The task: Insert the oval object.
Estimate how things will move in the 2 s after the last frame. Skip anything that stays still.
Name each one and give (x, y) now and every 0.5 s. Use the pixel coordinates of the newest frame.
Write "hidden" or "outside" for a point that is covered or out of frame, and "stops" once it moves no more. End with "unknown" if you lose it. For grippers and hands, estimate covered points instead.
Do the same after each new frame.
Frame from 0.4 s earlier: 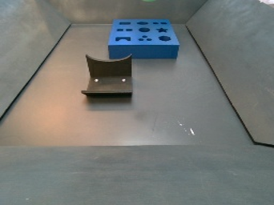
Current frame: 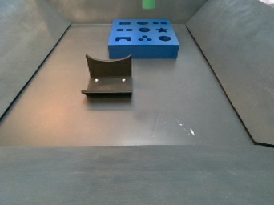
green oval peg: (149, 4) (144, 12) stops

